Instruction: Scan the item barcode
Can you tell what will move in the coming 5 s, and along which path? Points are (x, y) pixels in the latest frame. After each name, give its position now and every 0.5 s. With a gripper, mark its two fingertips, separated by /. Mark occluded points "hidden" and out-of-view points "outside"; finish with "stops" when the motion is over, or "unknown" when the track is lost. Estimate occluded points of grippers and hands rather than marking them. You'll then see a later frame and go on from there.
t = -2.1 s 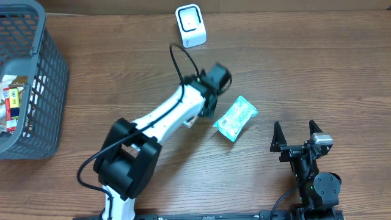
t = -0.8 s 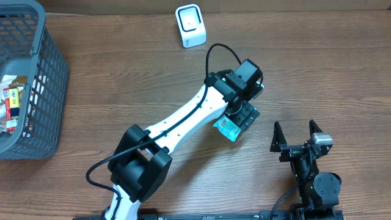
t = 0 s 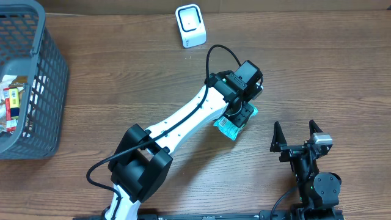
teal wipes packet: (236, 118) (237, 113) (212, 101) (213, 109) (214, 116) (214, 122) stops
robot's left gripper: (233, 111)/(244, 119) (233, 106)/(243, 113) (207, 96)/(218, 100) (209, 116)/(220, 119) (206, 112)/(223, 117) (180, 85)/(201, 86) (130, 91)/(152, 86) (118, 93)/(147, 85) (109, 80)/(138, 70) (60, 50)/(93, 32) outside/(20, 51)

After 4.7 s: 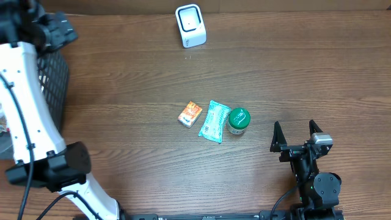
robot's left gripper: (32, 59)/(63, 37) outside/(13, 58) outside/(26, 86) outside/(28, 101) outside/(28, 97) outside/(27, 95) (8, 114)/(35, 101) (13, 116)/(38, 104) (27, 112)/(32, 110) (23, 108)/(27, 106) outside

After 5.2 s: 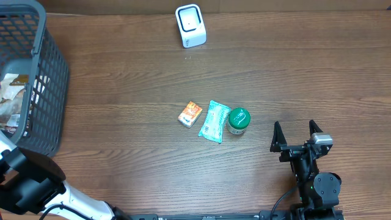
robot's left gripper: outside outside/(1, 50) (69, 52)/(74, 50) (166, 88)/(171, 88) (181, 106)/(189, 107) (175, 91)/(196, 92) (63, 35)/(100, 25) outside (25, 103)/(28, 101) (47, 118)/(52, 115) (42, 122)/(55, 116)

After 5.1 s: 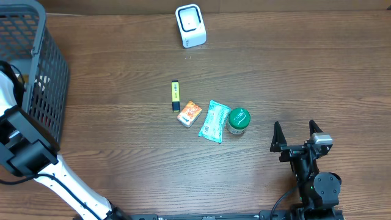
red Nescafe stick sachet: (45, 128) (45, 128) (51, 97) (52, 97) (53, 97) (43, 91) (19, 84) (6, 96) (15, 103) stops
robot's left gripper: (45, 125)/(57, 119) (52, 117)/(52, 117) (18, 84)/(18, 84) (32, 88)/(43, 86) (56, 101)/(56, 101) (42, 87)/(42, 87) (21, 93)/(21, 93) (2, 103)/(2, 103) (10, 114)/(27, 109) (4, 114)/(33, 104) (15, 111)/(39, 103)

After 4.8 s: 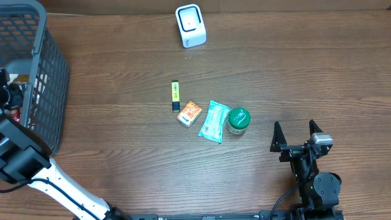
red Nescafe stick sachet: (15, 103) (15, 103) (13, 101) hidden (35, 49) (67, 70) (106, 97) (137, 119) stops
brown and white snack pouch: (21, 105) (20, 105) (16, 100) (3, 66) (35, 42) (73, 63) (110, 93) (139, 118) stops
robot's left gripper: (7, 112)/(36, 102) (27, 106)/(27, 106) (24, 102)/(24, 102) outside (15, 28)/(16, 28) (116, 83)/(117, 83) (143, 117)/(143, 117) (134, 121)/(160, 115) (130, 97)/(159, 91) (121, 68)/(154, 60) (121, 68)/(154, 60)

